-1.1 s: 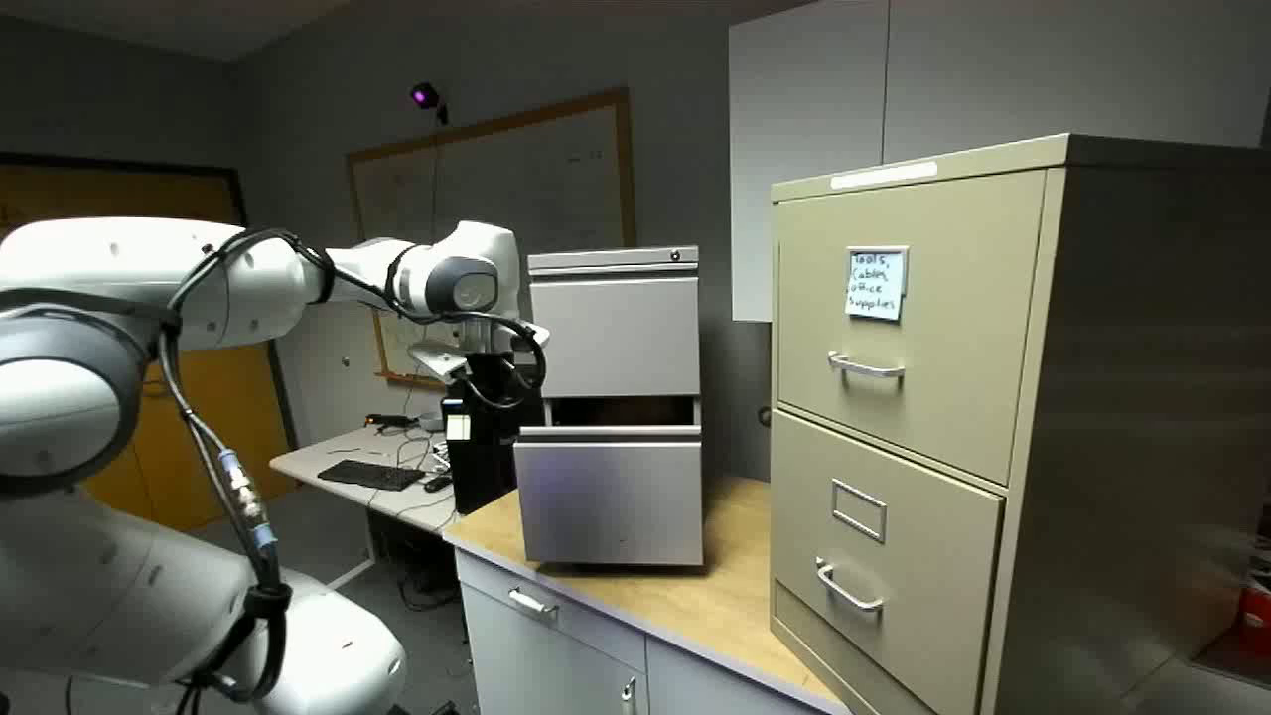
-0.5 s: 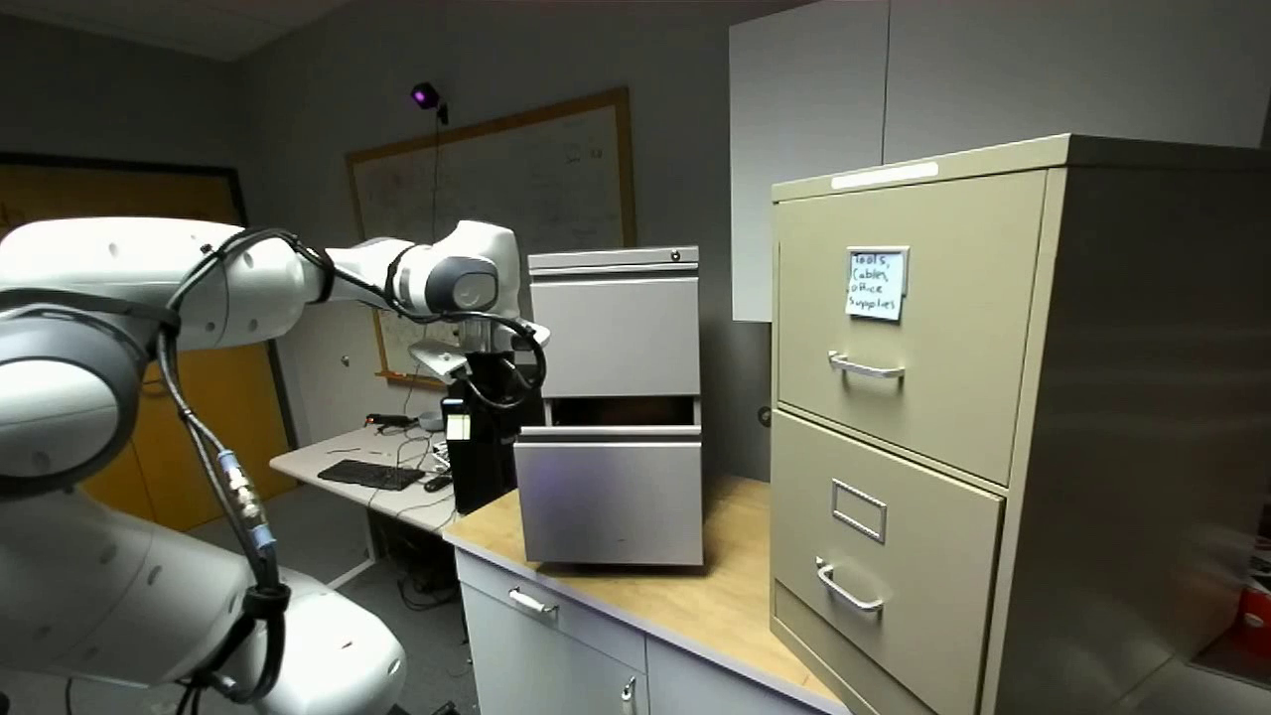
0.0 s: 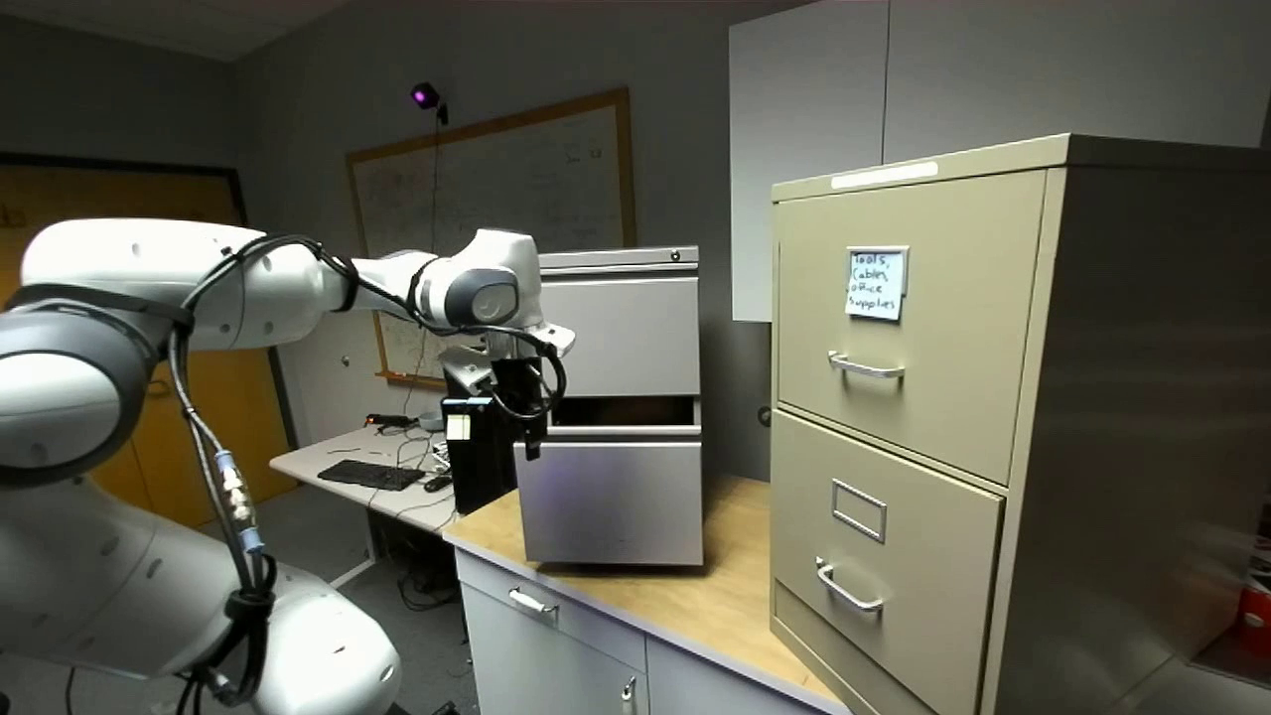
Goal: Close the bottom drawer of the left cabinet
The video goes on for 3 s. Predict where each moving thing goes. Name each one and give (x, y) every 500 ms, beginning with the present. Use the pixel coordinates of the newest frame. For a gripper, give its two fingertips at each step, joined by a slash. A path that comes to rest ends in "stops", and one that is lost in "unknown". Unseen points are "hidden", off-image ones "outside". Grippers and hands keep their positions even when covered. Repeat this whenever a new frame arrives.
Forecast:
gray metal drawer: (610, 493) (610, 493) (610, 493) (610, 490) (612, 479) (618, 468) (622, 459)
gripper: (534, 459)/(516, 442) (576, 470)/(572, 465) (611, 484)/(610, 482) (622, 448)/(622, 446) (624, 436)/(624, 435) (628, 425)/(627, 424) (630, 416)/(630, 416)

